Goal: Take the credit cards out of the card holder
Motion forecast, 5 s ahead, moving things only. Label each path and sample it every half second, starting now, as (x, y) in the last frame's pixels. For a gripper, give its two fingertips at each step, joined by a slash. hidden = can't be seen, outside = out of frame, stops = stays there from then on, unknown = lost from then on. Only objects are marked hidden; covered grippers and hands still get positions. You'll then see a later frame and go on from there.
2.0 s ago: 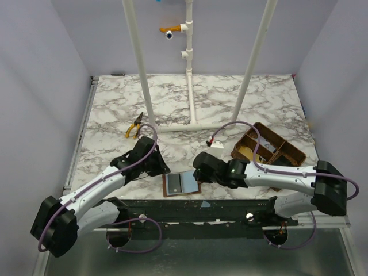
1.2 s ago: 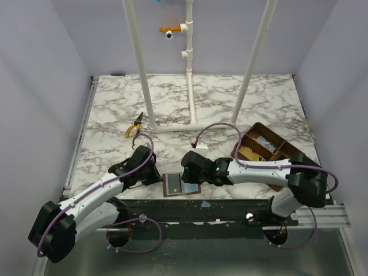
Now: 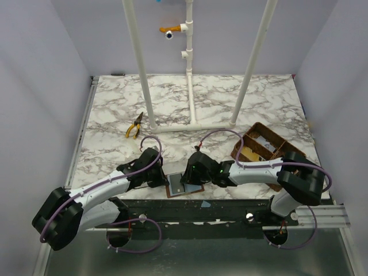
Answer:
black credit card: (177, 183) (177, 183) (179, 183) (181, 183) (183, 182) (183, 183) (185, 183) (190, 183) (194, 182) (197, 182) (197, 180)
robot's left gripper: (168, 182)/(169, 182) (169, 182)/(169, 182) (171, 182)/(171, 182) (175, 182)/(175, 182) (177, 181)/(177, 181) (177, 181)/(177, 181) (176, 181)/(176, 181) (174, 181)/(174, 181) (173, 182)/(173, 182) (172, 181)/(172, 181) (174, 175)/(175, 175)
robot's right gripper: (181, 180)/(185, 180) (182, 180)/(186, 180) (182, 180)/(186, 181) (184, 179)/(187, 180) (188, 181)/(189, 181) (189, 181)/(189, 181) (191, 181)/(191, 181) (196, 181)/(196, 181) (200, 180)/(200, 180) (203, 179)/(203, 179) (203, 176)/(203, 176)

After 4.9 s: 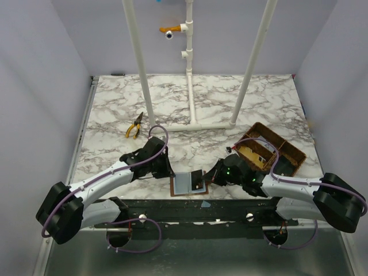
black credit card: (197, 180) (198, 178) (197, 176) (194, 168) (190, 164) (187, 162) (189, 162) (189, 161) (192, 160) (203, 156) (244, 163)
robot's left gripper: (174, 175)/(175, 175) (177, 175)/(183, 173) (182, 174)/(190, 172) (183, 172)/(191, 168) (188, 168)/(191, 163) (190, 165)/(190, 165) (190, 165)/(190, 165) (191, 164)/(191, 164) (189, 169)/(191, 163) (180, 166)/(189, 163) (178, 166)/(189, 164)
robot's right gripper: (203, 177)/(203, 177) (203, 175)/(203, 175) (202, 173)/(202, 173) (199, 164)/(199, 164) (195, 162)/(195, 162) (194, 161)/(195, 162) (191, 156)/(196, 160) (190, 156)/(190, 156) (192, 155)/(192, 155) (204, 150)/(204, 150) (237, 147)/(237, 147)

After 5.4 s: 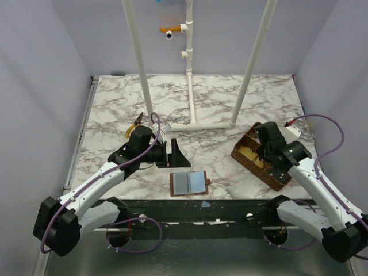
robot's left gripper: (179, 165)/(190, 164) (180, 165)/(191, 165) (181, 165)/(192, 165) (181, 165)/(192, 166) (181, 166)/(191, 166) (176, 166)/(188, 166) (169, 165)/(184, 162) (161, 165)/(177, 159) (151, 166)/(166, 159) stops
robot's right gripper: (263, 150)/(263, 150) (287, 149)/(287, 149) (293, 153)/(293, 153) (283, 145)/(298, 160) (276, 140)/(292, 156) (259, 134)/(275, 148) (210, 147)/(229, 153) (180, 169)/(199, 170) (173, 181)/(190, 180) (174, 183)/(190, 182) (178, 183)/(190, 183)

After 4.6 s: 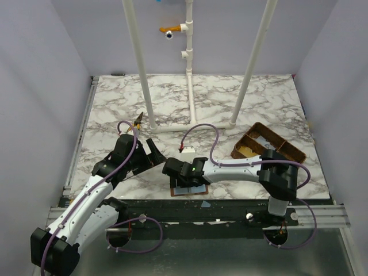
robot's left gripper: (150, 166)/(166, 159) (151, 167)/(167, 160) (154, 169)/(168, 162) (161, 170)/(166, 168) (171, 175)/(171, 175) (174, 179)/(174, 179) (175, 180)/(175, 180) (179, 180)/(179, 180) (180, 179)/(180, 179) (183, 180)/(183, 180) (191, 182)/(191, 182)
robot's right gripper: (174, 183)/(190, 182) (179, 183)/(189, 183) (186, 183)/(188, 183) (187, 183)/(187, 183) (188, 183)/(188, 183) (188, 183)/(188, 183) (189, 183)/(189, 183) (189, 183)/(189, 183) (189, 183)/(189, 183) (190, 176)/(193, 176) (203, 170)/(207, 172)

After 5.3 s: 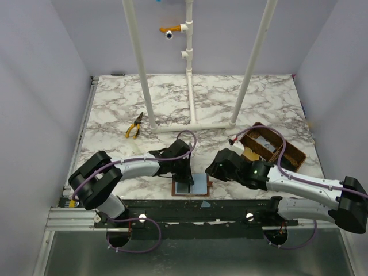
black credit card: (183, 184) (185, 184) (185, 184) (185, 184) (186, 184) (187, 184) (188, 185) (188, 185) (189, 184) (192, 184) (197, 183)
robot's left gripper: (194, 183)/(194, 183) (196, 182)/(196, 182) (189, 178)/(189, 178) (179, 179)/(179, 179) (180, 180)/(180, 180) stops
robot's right gripper: (206, 170)/(211, 172) (207, 171)/(212, 173) (199, 175)/(204, 177) (191, 178)/(196, 179) (189, 178)/(193, 180) (190, 180)/(194, 181) (194, 181)/(195, 182) (194, 182)/(194, 182) (194, 181)/(194, 181) (199, 179)/(199, 179) (203, 178)/(203, 178)

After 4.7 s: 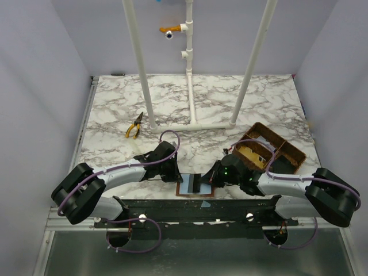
black credit card: (194, 183) (199, 183) (203, 182) (203, 176) (198, 166) (190, 161) (187, 159) (188, 160) (191, 160) (205, 158) (230, 155)
robot's left gripper: (182, 180)/(182, 180) (182, 180)/(182, 180) (180, 180)/(180, 180) (178, 175)/(181, 175) (179, 161)/(188, 160) (185, 163)/(190, 161) (189, 161)/(189, 161) (190, 162)/(190, 162) (191, 162)/(191, 162) (180, 163)/(191, 160) (172, 165)/(185, 163)
robot's right gripper: (200, 179)/(200, 179) (205, 178)/(205, 178) (209, 177)/(209, 177) (209, 173)/(209, 173) (204, 161)/(204, 161) (196, 157)/(196, 157) (193, 156)/(194, 158) (189, 154)/(191, 156) (190, 154)/(190, 154) (203, 149)/(203, 149) (232, 150)/(232, 150)

